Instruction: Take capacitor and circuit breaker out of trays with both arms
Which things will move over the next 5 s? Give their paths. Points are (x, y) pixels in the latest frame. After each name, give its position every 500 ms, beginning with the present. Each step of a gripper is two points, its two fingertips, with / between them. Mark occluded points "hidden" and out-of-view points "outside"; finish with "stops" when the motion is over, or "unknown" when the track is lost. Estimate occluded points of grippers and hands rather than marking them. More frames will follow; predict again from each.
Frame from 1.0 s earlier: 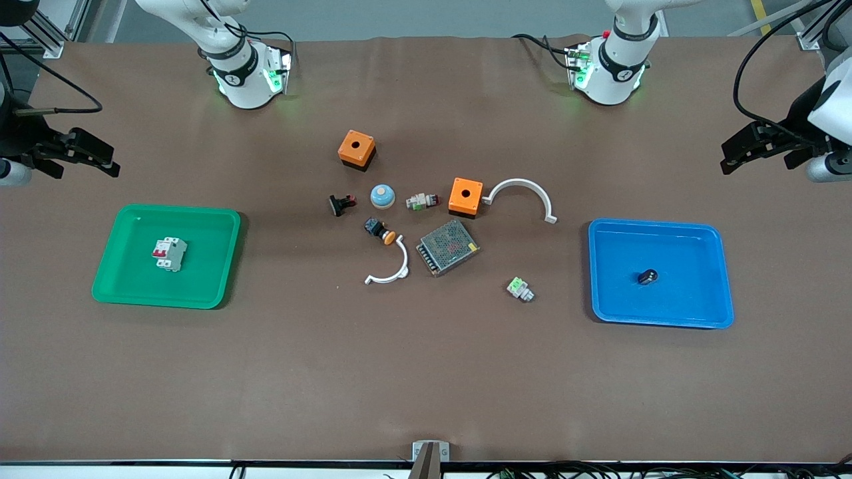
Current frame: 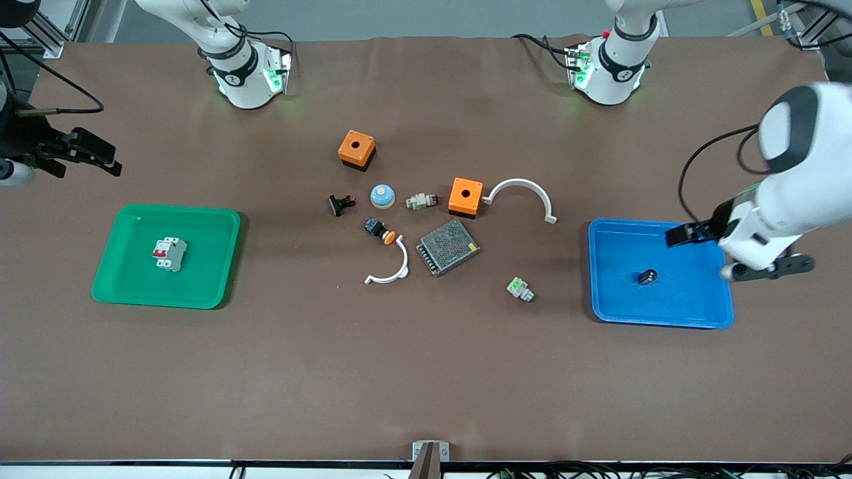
black cylindrical capacitor: (647, 277) (647, 277) (647, 277) (647, 277) (646, 276) (627, 264) (536, 228) (495, 214) (499, 223) (505, 226) (508, 222)
white and red circuit breaker: (169, 253) (169, 253) (169, 253) (169, 253) (169, 253) (171, 253) (186, 254) (252, 252) (327, 252) (351, 253) (352, 253)
robot's left gripper: (669, 243)/(713, 236) (640, 265)/(675, 259) (644, 281)/(675, 276) (637, 281)/(664, 277) (639, 280)/(651, 277) (622, 265)/(636, 263) (533, 226)/(545, 221) (499, 214)/(510, 209) (503, 223)/(514, 217) (511, 256)/(541, 238) (585, 263)/(629, 248)
robot's right gripper: (67, 173)/(118, 171) (67, 187)/(117, 186) (91, 253)/(131, 258) (134, 258)/(169, 262) (149, 253)/(182, 255) (157, 252)/(181, 253) (171, 255)/(184, 256) (241, 255)/(256, 255) (333, 248)/(348, 249) (349, 250)/(363, 252) (333, 254)/(364, 259)

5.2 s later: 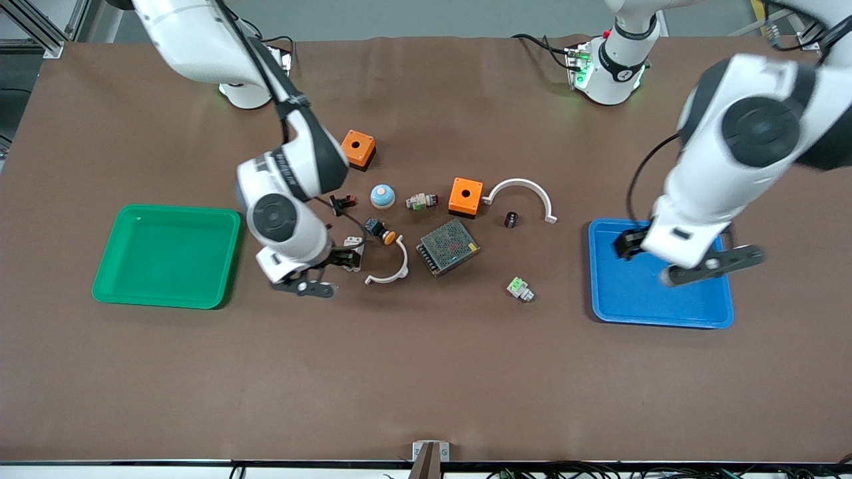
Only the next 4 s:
robot's left gripper: (631, 253)/(682, 240) (691, 191)/(752, 183) (740, 180)/(801, 172) (733, 169)/(794, 162) (716, 152)/(773, 146) stops
robot's right gripper: (311, 257)/(349, 262) (172, 255)/(215, 256) (112, 240)/(159, 242) (88, 242)/(136, 246) (89, 237)/(137, 241) (81, 213)/(130, 215) (78, 190)/(127, 191) (74, 173)/(124, 174) (79, 177)/(128, 176)

